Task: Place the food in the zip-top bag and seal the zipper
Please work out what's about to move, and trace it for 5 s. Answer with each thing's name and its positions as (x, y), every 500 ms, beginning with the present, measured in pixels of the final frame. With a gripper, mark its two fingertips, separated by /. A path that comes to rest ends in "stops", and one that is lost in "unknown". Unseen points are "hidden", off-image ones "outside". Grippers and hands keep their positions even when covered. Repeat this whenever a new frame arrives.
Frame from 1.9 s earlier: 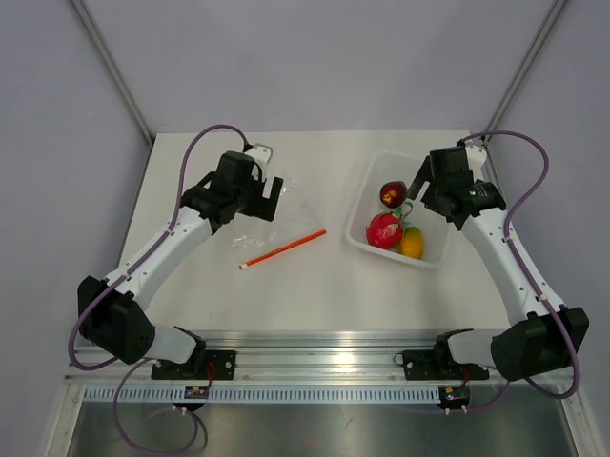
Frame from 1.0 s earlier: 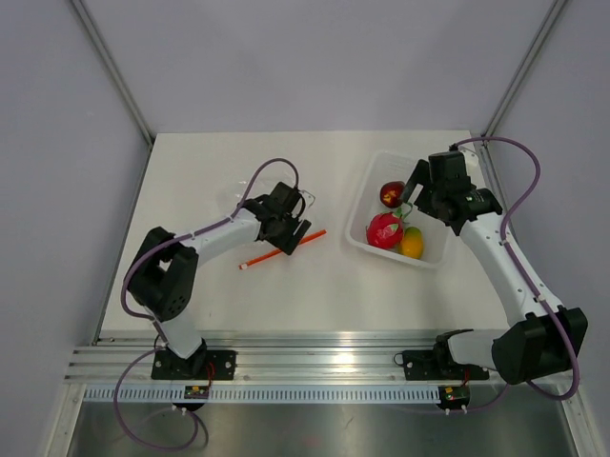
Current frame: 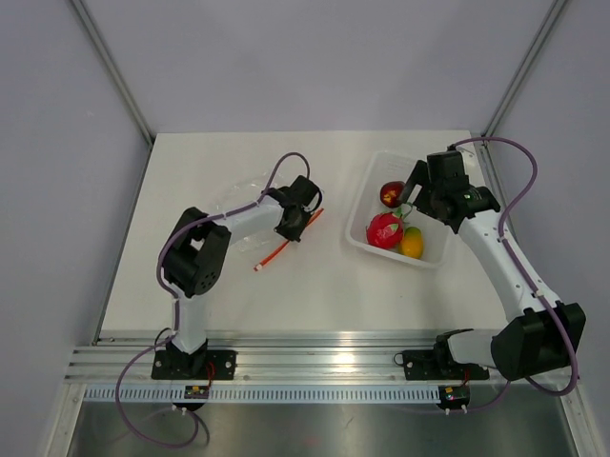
clear zip-top bag with orange zipper: (264, 215) (281, 202) (290, 207) (299, 211) (297, 213) (296, 211) (294, 206) (295, 202) (300, 205) (302, 206) (307, 208)
robot's left gripper: (290, 238)/(290, 238) (311, 210)/(311, 210) (320, 209)/(320, 209) (323, 204)/(323, 204) (286, 183)/(286, 183) (305, 191)/(305, 191) (304, 192)/(304, 192) (306, 186)/(306, 186) (313, 192)/(313, 192) (314, 193)/(314, 193) (326, 199)/(326, 199)
robot's right gripper: (406, 197)/(436, 212) (349, 196)/(378, 208) (320, 203)/(342, 212) (324, 207)/(327, 209) (334, 210)/(334, 210) (330, 206)/(347, 211) (364, 189)/(388, 199) (394, 197)/(417, 211) (401, 238)/(424, 249) (401, 240)/(420, 248) (409, 228)/(438, 241)

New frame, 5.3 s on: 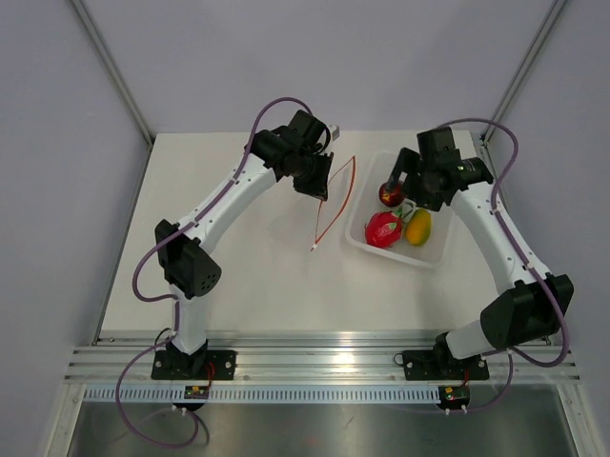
clear zip-top bag with orange zipper: (311, 209) (312, 209) (308, 198) (306, 192) (311, 201) (308, 201) stops
yellow-green mango: (417, 227) (423, 229) (423, 229) (423, 228) (423, 228) (423, 228) (421, 227) (419, 223) (411, 201) (373, 181) (330, 192)
robot's left gripper: (327, 198)/(327, 198) (325, 195)/(325, 195) (274, 127)/(274, 127) (293, 165)/(293, 165) (300, 178)/(300, 178) (300, 175)/(300, 175) (300, 176)/(300, 176) (300, 178)/(300, 178) (301, 178)/(301, 178) (305, 179)/(305, 179) (306, 179)/(306, 179)
robot's right gripper: (388, 192)/(416, 204) (334, 205)/(343, 208) (338, 129)/(338, 129) (333, 196)/(340, 197) (343, 182)/(368, 188) (421, 208)/(449, 221) (412, 222)/(436, 231) (411, 222)/(432, 230) (416, 194)/(437, 205) (360, 181)/(382, 187) (309, 199)/(330, 203)

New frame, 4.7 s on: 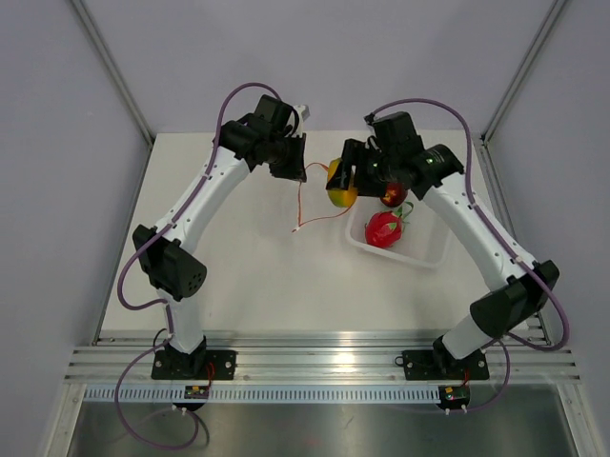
yellow-green mango: (341, 184) (322, 197) (288, 209) (276, 212) (273, 214) (273, 214) (276, 215) (277, 216) (273, 219) stops
dark red apple: (393, 193) (393, 193) (393, 193) (393, 193) (392, 193) (390, 195) (384, 180) (336, 194) (309, 202) (296, 209) (300, 214)
robot's right gripper: (331, 187)/(352, 192) (307, 200)/(328, 204) (329, 192)/(357, 197) (389, 183)/(415, 199) (384, 178)/(407, 194) (383, 186)/(401, 199) (392, 162)/(411, 177) (323, 178)/(346, 187) (311, 185)/(340, 195) (373, 192)/(402, 208) (373, 221)/(399, 237)

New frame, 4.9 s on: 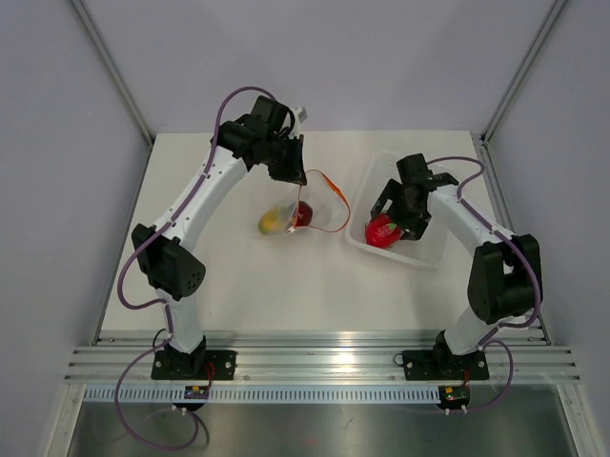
clear zip-top bag with orange zipper: (303, 206) (305, 208) (306, 208) (307, 208) (322, 202) (324, 201) (325, 203) (329, 206) (327, 209) (320, 209) (318, 209)
yellow-green mango: (274, 221) (275, 222) (275, 222) (276, 222) (295, 224) (296, 225) (298, 226) (300, 231) (301, 219) (294, 220) (290, 221)
dark red apple: (300, 214) (302, 216) (302, 216) (302, 216) (319, 212) (319, 211) (319, 210) (321, 214) (328, 202) (321, 198) (318, 196)
red dragon fruit with green leaves: (385, 229) (385, 227) (385, 226) (390, 229) (411, 191) (381, 165) (351, 178) (346, 196) (331, 215) (321, 220) (318, 220)
robot's left gripper: (306, 182)/(306, 182) (310, 186)/(310, 186) (310, 186)/(310, 186) (312, 186)/(312, 186) (316, 173)/(316, 173) (321, 172)/(321, 172) (323, 172)/(323, 172) (329, 170)/(329, 170) (331, 169)/(331, 169) (330, 171)/(330, 171) (324, 169)/(324, 169)
robot's right gripper: (375, 220)/(401, 237) (378, 214)/(404, 231) (403, 203)/(422, 219) (411, 211)/(411, 211) (426, 160)/(426, 160) (393, 126)/(393, 126) (350, 129)/(350, 129) (348, 167)/(348, 167) (338, 161)/(358, 171) (351, 195)/(371, 203) (351, 215)/(358, 217)

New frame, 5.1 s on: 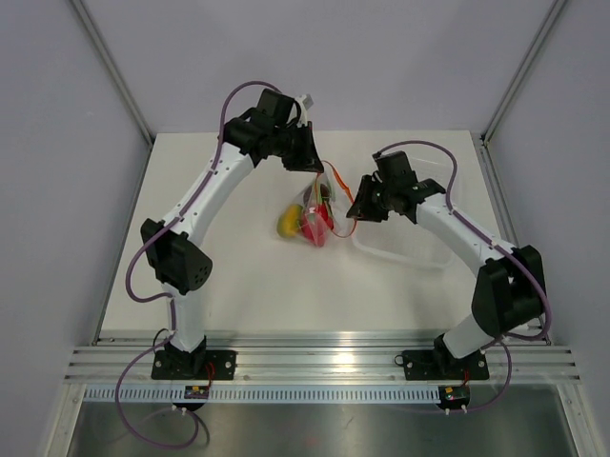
clear zip-top bag with orange zipper: (317, 208) (316, 192) (320, 189) (321, 189) (321, 189) (320, 192) (320, 194) (318, 192) (313, 196) stops
yellow-green mango: (290, 221) (294, 215) (295, 215) (295, 215) (295, 215) (291, 212) (286, 205) (280, 202) (273, 206) (276, 210) (276, 213)
dark red apple: (317, 196) (303, 186) (305, 186) (305, 186) (305, 186) (304, 187) hidden hidden hidden (295, 191) (297, 194)
red dragon fruit with green leaves: (317, 220) (320, 204) (321, 203) (321, 203) (321, 203) (317, 205) (312, 206) (310, 203) (307, 209) stops
robot's left gripper: (323, 169)/(323, 169) (302, 155)/(319, 156) (281, 198)/(293, 203) (266, 193)/(285, 198) (262, 187)/(280, 191) (282, 196)/(297, 203) (292, 192)/(305, 202) (300, 195)/(303, 198) (303, 195)/(304, 196) (300, 199)/(300, 199) (274, 185)/(289, 200)
robot's right gripper: (349, 215)/(354, 217) (346, 180)/(346, 180) (351, 177)/(367, 184) (326, 182)/(346, 184) (319, 189)/(323, 190) (308, 184)/(308, 184) (299, 179)/(299, 179) (293, 173)/(293, 173) (292, 176)/(292, 176) stops

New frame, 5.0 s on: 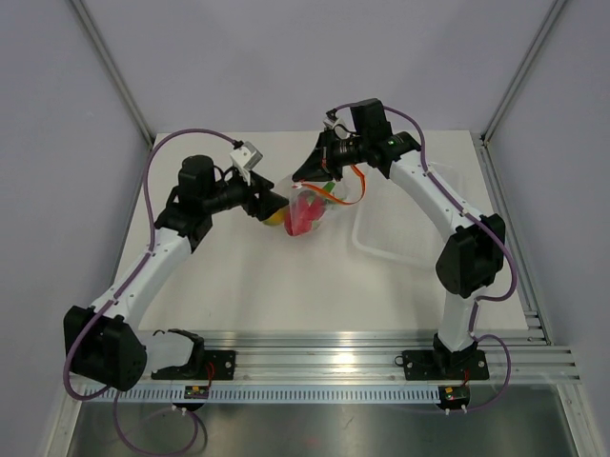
clear zip-top bag with orange zipper: (313, 200) (313, 200) (309, 201) (305, 211) (302, 212) (301, 211) (301, 211) (301, 211) (302, 210) (299, 212) (295, 214)
yellow-green mango: (275, 213) (275, 213) (275, 215) (270, 228) (266, 224) (264, 221) (264, 221) (264, 221) (264, 217) (261, 216) (255, 212)
dark red apple: (297, 194) (296, 194) hidden (301, 219) (301, 218) (300, 217) (300, 217) (300, 217) (301, 216) (298, 218) (292, 220)
red dragon fruit with green leaves: (307, 211) (308, 213) (308, 213) (302, 225) (297, 226) (295, 226) (295, 226) (295, 225) (294, 224) (290, 226) (284, 226)
robot's left gripper: (274, 185)/(288, 200) (298, 191)/(306, 204) (306, 196)/(306, 196) (302, 202)/(302, 202) (293, 203)/(293, 203) (293, 204)/(293, 204) (294, 203)/(294, 203) (294, 203)/(294, 203) (291, 196)/(292, 197) (291, 198)/(291, 198) (279, 190)/(279, 190)
robot's right gripper: (294, 178)/(294, 178) (294, 178)/(294, 178) (294, 177)/(297, 181) (304, 174)/(314, 183) (321, 192)/(331, 181) (291, 192)/(295, 168) (289, 192)/(290, 179) (287, 187)/(287, 187) (286, 187)/(286, 187) (288, 188)/(288, 188) (296, 197)/(296, 197)

